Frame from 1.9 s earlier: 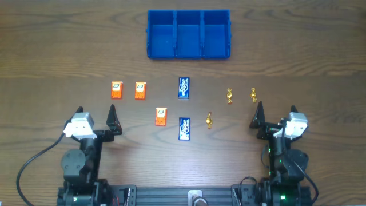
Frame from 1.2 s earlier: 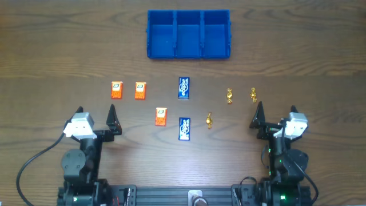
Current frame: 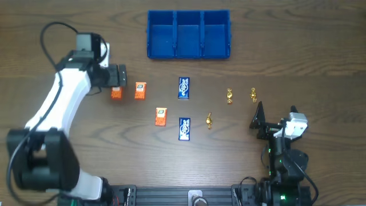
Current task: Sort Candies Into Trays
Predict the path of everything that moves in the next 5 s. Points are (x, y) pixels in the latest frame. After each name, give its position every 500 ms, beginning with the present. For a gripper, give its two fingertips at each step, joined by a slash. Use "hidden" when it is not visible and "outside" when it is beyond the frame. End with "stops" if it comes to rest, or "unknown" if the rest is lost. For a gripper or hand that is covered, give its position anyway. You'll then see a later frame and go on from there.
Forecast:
orange Tic Tac box: (117, 90) (117, 90) (117, 90) (117, 90) (117, 87) hidden hidden hidden (161, 32) (164, 44) (164, 44)
robot's left gripper: (101, 72)/(127, 72) (110, 81)/(133, 83) (111, 85)/(132, 88) (114, 86)/(128, 87) (117, 84)/(124, 84) outside (160, 14)/(169, 14) (160, 18)/(169, 18) (157, 19)/(172, 20) (141, 15)/(167, 15) (130, 79)/(153, 79)

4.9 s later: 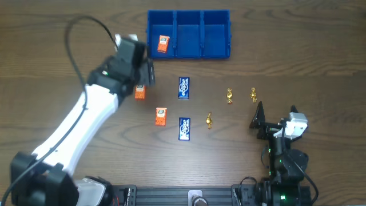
orange Tic Tac box: (140, 90) hidden hidden hidden hidden hidden hidden (160, 41) hidden (158, 47) (158, 47)
robot's left gripper: (129, 67)/(153, 67) (134, 85)/(156, 85) (133, 85)/(153, 85) (137, 87)/(152, 87) (141, 86)/(149, 86) (148, 22)/(159, 22) (159, 22)/(168, 23) (157, 25)/(170, 26) (149, 17)/(176, 18) (148, 89)/(174, 90) (154, 113)/(177, 113)

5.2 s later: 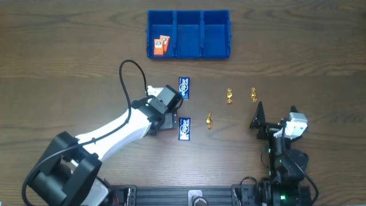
robot's left gripper: (153, 116)/(176, 116) (157, 116)/(175, 116) (163, 113)/(170, 113) (156, 25)/(167, 24) (155, 20)/(164, 20) (158, 21)/(167, 21) (149, 18)/(172, 18) outside (35, 34)/(80, 28) (55, 86)/(94, 85) (83, 100)/(115, 102)

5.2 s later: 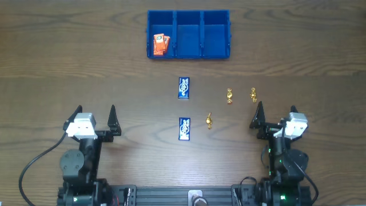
robot's right gripper: (261, 102)/(291, 106) (261, 102)/(291, 106) (261, 102)/(291, 106) (269, 80)/(303, 83) (231, 59)/(261, 62) (188, 99)/(217, 99) (176, 119)/(203, 117) (169, 122)/(195, 120) (172, 126)/(198, 125) (174, 127)/(190, 126) (177, 127)/(189, 127)

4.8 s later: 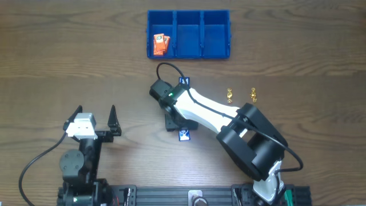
blue Eclipse mint tin: (184, 129) (185, 128) (187, 123) hidden hidden hidden hidden hidden (188, 41) stops
robot's right gripper: (175, 127)/(189, 126) (180, 127)/(188, 126) (185, 124)/(193, 123) (183, 28)/(193, 28) (182, 24)/(191, 24) (184, 18)/(194, 18) (179, 23)/(201, 22) (174, 51)/(199, 51) (171, 86)/(193, 86) (173, 91)/(193, 91) (176, 90)/(191, 90)

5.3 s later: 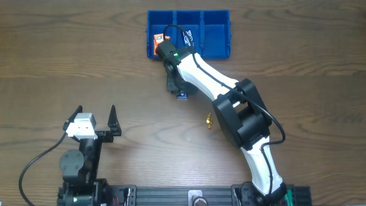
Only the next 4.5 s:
blue Eclipse mint tin: (182, 88) hidden hidden hidden hidden (182, 43) stops
robot's right gripper: (180, 90)/(187, 91) (182, 69)/(190, 69) (186, 17)/(196, 18) (182, 24)/(196, 24) (181, 25)/(204, 24) (206, 57)/(232, 58) (203, 112)/(225, 112) (201, 115)/(221, 116) (199, 120)/(218, 120) (200, 120)/(214, 120)

